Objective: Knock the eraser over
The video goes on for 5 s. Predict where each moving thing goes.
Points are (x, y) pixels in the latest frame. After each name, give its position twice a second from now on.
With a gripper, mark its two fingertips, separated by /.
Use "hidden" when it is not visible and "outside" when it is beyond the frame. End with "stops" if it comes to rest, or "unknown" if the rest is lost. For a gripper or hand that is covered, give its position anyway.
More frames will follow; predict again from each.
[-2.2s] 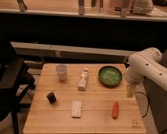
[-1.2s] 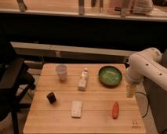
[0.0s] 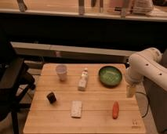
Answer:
robot's right gripper: (129, 97)/(124, 78) (128, 97)/(123, 78) (123, 98)/(116, 79) (119, 99)/(110, 80) (117, 101)/(108, 82) (113, 103)/(102, 84) (112, 105)/(100, 86) (108, 107)/(96, 89) (105, 109)/(92, 91) (103, 110)/(89, 93) (100, 112)/(87, 94)

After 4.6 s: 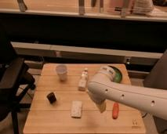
robot's right gripper: (101, 111)/(88, 93) (100, 112)/(86, 95) (98, 113)/(84, 96) (97, 114)/(82, 97) (95, 115)/(81, 99) (94, 115)/(79, 100) (92, 116)/(77, 101) (91, 116)/(76, 101) (90, 116)/(74, 102) (87, 116)/(71, 102) (85, 115)/(69, 102)

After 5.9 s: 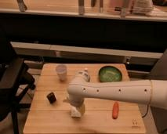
robot's right gripper: (81, 114)/(65, 102) (79, 113)/(62, 102) (76, 111)/(59, 101) (73, 110)/(59, 101) (65, 106)/(61, 104) (60, 104)/(59, 103) (58, 103)/(57, 103) (56, 102)/(55, 102) (56, 101)/(55, 101) (55, 101)/(53, 100) (54, 100)/(53, 100)

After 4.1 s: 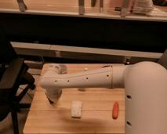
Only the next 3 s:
robot's right gripper: (56, 101)/(54, 101) (55, 101)/(53, 100) (54, 100)/(52, 100) (53, 100)/(52, 100) (53, 100)/(52, 99) (53, 99)/(51, 99) (51, 99)/(50, 98)

